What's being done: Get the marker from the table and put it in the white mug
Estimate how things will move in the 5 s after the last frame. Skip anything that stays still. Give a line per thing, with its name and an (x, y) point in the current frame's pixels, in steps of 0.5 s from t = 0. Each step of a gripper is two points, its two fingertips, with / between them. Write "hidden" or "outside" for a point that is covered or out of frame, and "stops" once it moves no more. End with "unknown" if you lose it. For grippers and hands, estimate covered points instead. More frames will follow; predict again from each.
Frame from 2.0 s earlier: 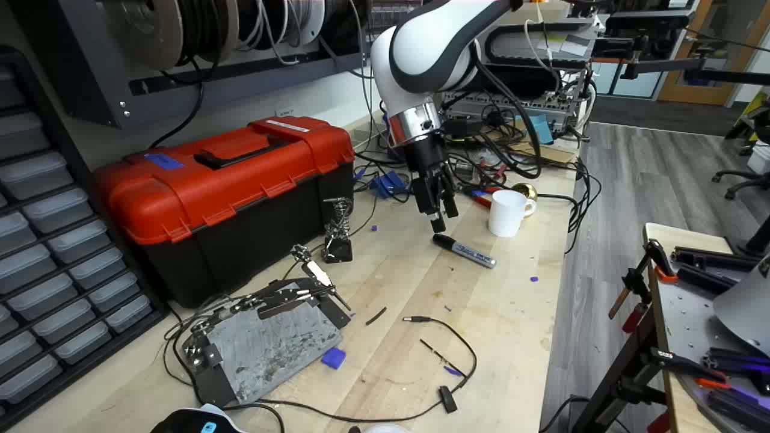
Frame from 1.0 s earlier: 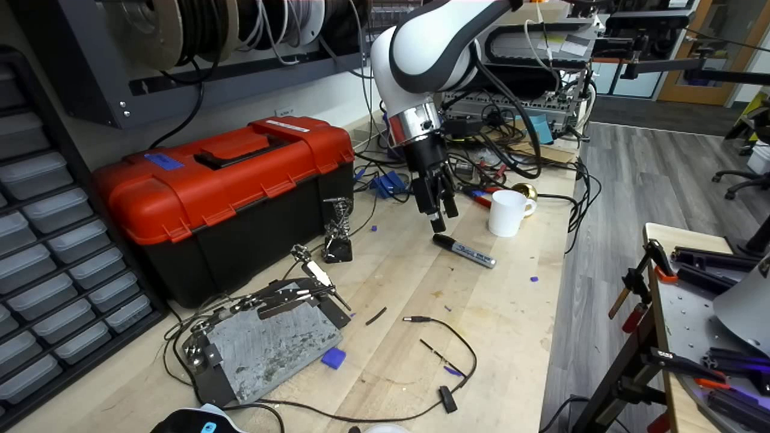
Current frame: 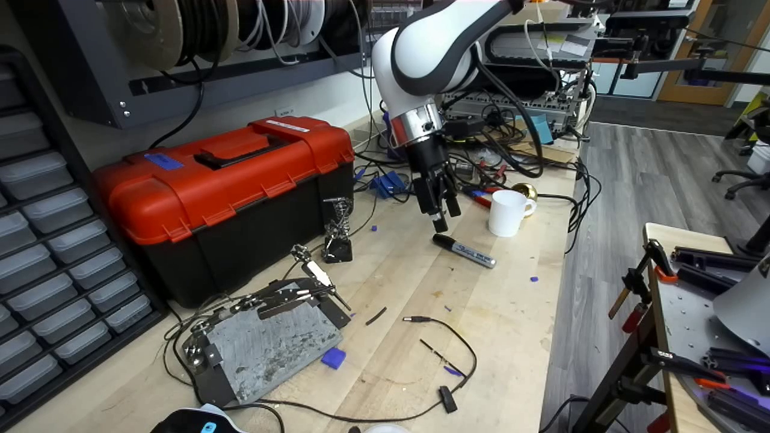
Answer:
gray marker with black cap: (463, 250) (463, 250) (463, 250) (463, 250) (463, 250) (463, 251) (458, 250) (457, 240) (471, 221) (485, 202) (502, 182)
gripper: (456, 216)/(444, 231) (460, 223)/(446, 240) (465, 226)/(450, 244) (469, 232)/(454, 253) (470, 237)/(455, 258) (466, 250)/(460, 260) (462, 253)/(460, 256) (455, 242)/(452, 245) (466, 224)/(463, 226) (481, 203)/(477, 205) (500, 181)/(496, 181)

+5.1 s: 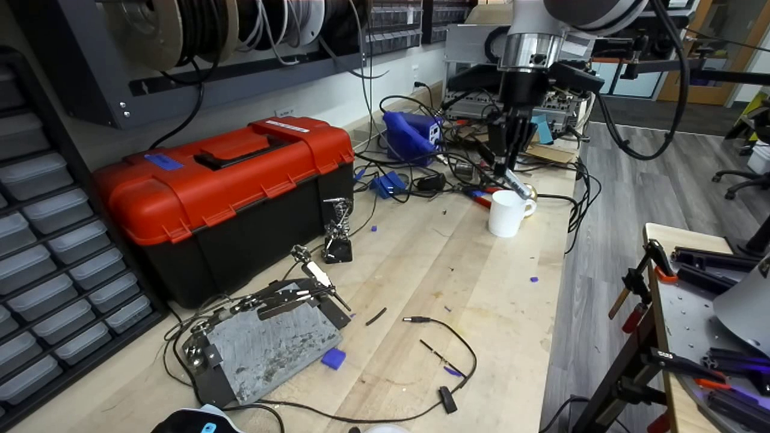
gray marker with black cap: (508, 177) (506, 162) (505, 158) (510, 160) (511, 167) (512, 174) (514, 178) (517, 173) (514, 173) (511, 172) (509, 180)
gripper: (504, 175)/(501, 176) (502, 159)/(498, 160) (503, 157)/(499, 157) (510, 159)/(505, 159) (511, 162)/(506, 163) (511, 170)/(505, 171) (514, 174)/(508, 175) (518, 168)/(512, 169) (510, 160)/(504, 160) (510, 166)/(504, 167) (510, 172)/(504, 173)

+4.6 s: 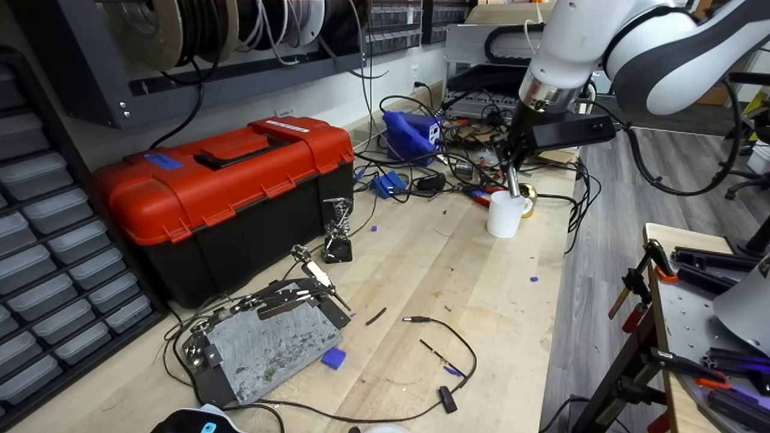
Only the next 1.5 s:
gray marker with black cap: (510, 172) (508, 182) (507, 192) (505, 200)
gripper: (510, 168)/(504, 169) (509, 172)/(503, 173) (515, 172)/(495, 176) (525, 169)/(488, 178)

